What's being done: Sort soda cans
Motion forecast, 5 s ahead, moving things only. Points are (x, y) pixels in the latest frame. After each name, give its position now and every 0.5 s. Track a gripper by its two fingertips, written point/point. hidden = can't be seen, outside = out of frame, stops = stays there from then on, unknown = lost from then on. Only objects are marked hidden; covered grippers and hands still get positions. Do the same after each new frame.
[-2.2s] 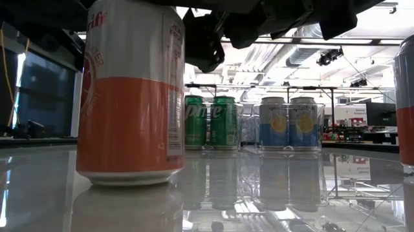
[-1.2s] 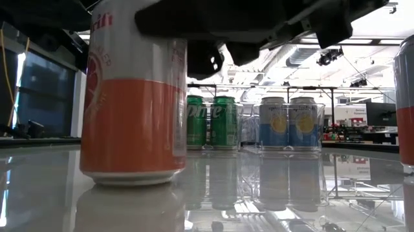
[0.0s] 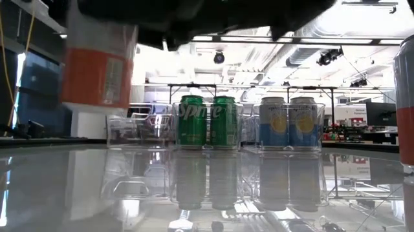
orange and white Spindrift can: (100, 52) (125, 106) (124, 113) (124, 114) (124, 114) (124, 114) (124, 114) (124, 114) (126, 114) (123, 114) (122, 114)
robot's left gripper: (104, 22)/outside (89, 31)/(74, 7) (85, 44)/(70, 20) (81, 47)/(61, 21) (80, 53)/(59, 28) (82, 53)/(59, 28) (83, 97)/(62, 95) (105, 117)/(93, 119) (101, 111)/(85, 108) (78, 105)/(58, 103) (126, 58)/(106, 51)
robot's right gripper: (85, 9)/(102, 28) (113, 78)/(126, 85) (115, 83)/(124, 100) (117, 71)/(126, 90) (113, 69)/(123, 86) (117, 36)/(128, 57) (113, 21)/(130, 59) (133, 103)/(138, 111) (139, 109)/(143, 114) (143, 117)/(147, 120) (151, 135)/(155, 137)

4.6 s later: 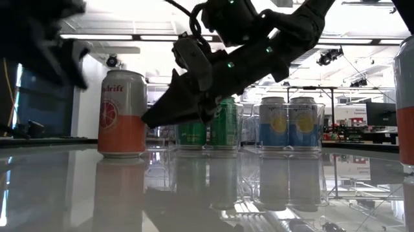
orange and white Spindrift can: (122, 114) (122, 114) (123, 114) (124, 114) (126, 112) (136, 66) (138, 65) (130, 97) (126, 112) (124, 116) (122, 120)
robot's left gripper: (85, 89)/(66, 86) (134, 61)/(112, 53) (144, 92)/(119, 90) (143, 98)/(119, 96) (146, 95)/(128, 92) (144, 63)/(134, 57) (145, 49)/(144, 51) (137, 90)/(136, 89) (130, 109)/(129, 107) (130, 113)/(130, 111) (135, 95)/(134, 91)
robot's right gripper: (144, 120)/(148, 124) (150, 133)/(154, 137) (149, 131)/(154, 134) (149, 131)/(154, 134) (149, 131)/(154, 134) (184, 117)/(188, 117) (219, 108)/(222, 108) (244, 84)/(247, 84) (245, 85)/(248, 85) (245, 85)/(248, 85) (251, 59)/(254, 61)

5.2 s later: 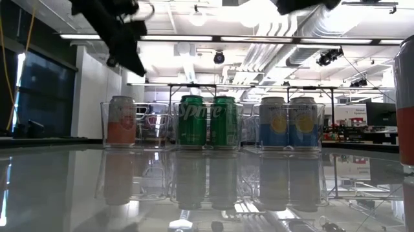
orange and white Spindrift can: (408, 104) (408, 104) (408, 104) (410, 103) (397, 96) (343, 80) (242, 75) (160, 77) (156, 104) (153, 114) (154, 115)
robot's left gripper: (142, 78)/(143, 74) (146, 53)/(148, 45) (140, 69)/(140, 66) (139, 74)/(139, 71) (143, 68)/(143, 65) (138, 33)/(138, 25) (127, 35)/(129, 26) (113, 40)/(121, 35) stops
robot's right gripper: (276, 12)/(276, 17) outside outside/(386, 34) outside outside (319, 37)/(301, 66) (174, 19)/(181, 30) (157, 70)/(164, 76) (152, 98)/(159, 101) (150, 105)/(156, 108) (149, 104)/(156, 108)

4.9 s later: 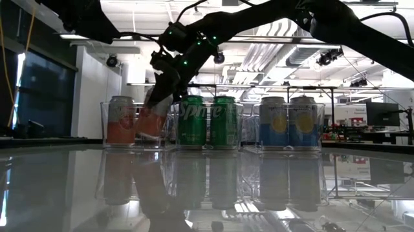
orange and white Spindrift can: (153, 114) (155, 116) (150, 121) stops
robot's left gripper: (112, 41)/(120, 37) (112, 42)/(120, 38) (112, 43)/(119, 39) (109, 40)/(115, 33) (93, 36)/(95, 22) (96, 42)/(97, 28) (102, 27)/(102, 12) (103, 21)/(104, 2) (93, 42)/(92, 24) (98, 24)/outside (102, 36)/(78, 13)
robot's right gripper: (149, 104)/(156, 108) (150, 102)/(157, 109) (149, 98)/(156, 106) (171, 56)/(174, 64) (220, 10)/(216, 30) outside (322, 2)/(311, 30) (348, 19)/(325, 43) (333, 53)/(329, 56) stops

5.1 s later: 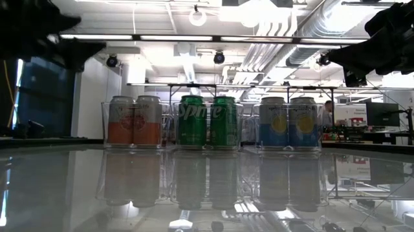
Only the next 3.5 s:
robot's left gripper: (104, 43)/(82, 22) (107, 64)/(89, 47) (107, 64)/(89, 47) (107, 64)/(89, 47) (107, 61)/(89, 44) stops

